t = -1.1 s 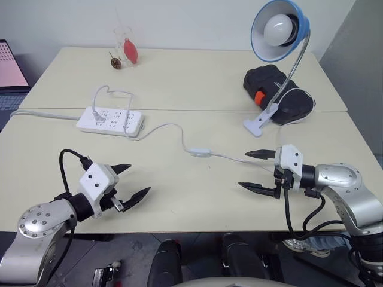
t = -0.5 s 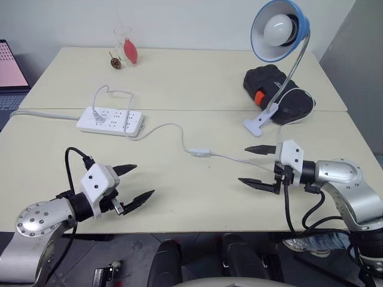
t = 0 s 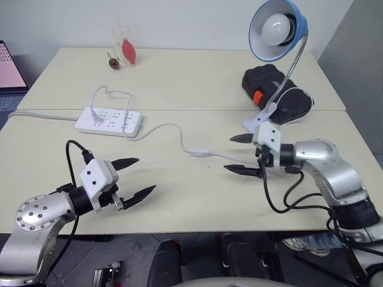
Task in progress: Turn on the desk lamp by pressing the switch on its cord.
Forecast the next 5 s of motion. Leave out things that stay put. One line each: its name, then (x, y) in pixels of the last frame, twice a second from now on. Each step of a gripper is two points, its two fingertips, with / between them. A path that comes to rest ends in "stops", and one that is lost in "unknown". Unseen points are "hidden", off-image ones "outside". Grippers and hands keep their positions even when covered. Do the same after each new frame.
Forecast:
white inline cord switch: (200, 153) (200, 153) (200, 153) (197, 151) (194, 152) (192, 156) (192, 158) (193, 159) (193, 158) (192, 155) (191, 151)
left gripper: (139, 160)/(156, 185) (151, 159)/(165, 187) (150, 163)/(164, 190) (156, 153)/(170, 180) (169, 146)/(180, 174) (182, 146)/(189, 174) (186, 150)/(192, 171) (191, 156)/(193, 165) (187, 157)/(191, 166) (170, 157)/(177, 172) (153, 157)/(164, 178)
right gripper: (229, 139)/(223, 166) (206, 141)/(203, 164) (206, 147)/(203, 161) (203, 148)/(201, 156) (201, 149)/(199, 157) (199, 152)/(197, 161) (199, 154)/(197, 163) (199, 155)/(198, 164) (199, 154)/(198, 163) (198, 151)/(197, 159) (196, 148)/(195, 155)

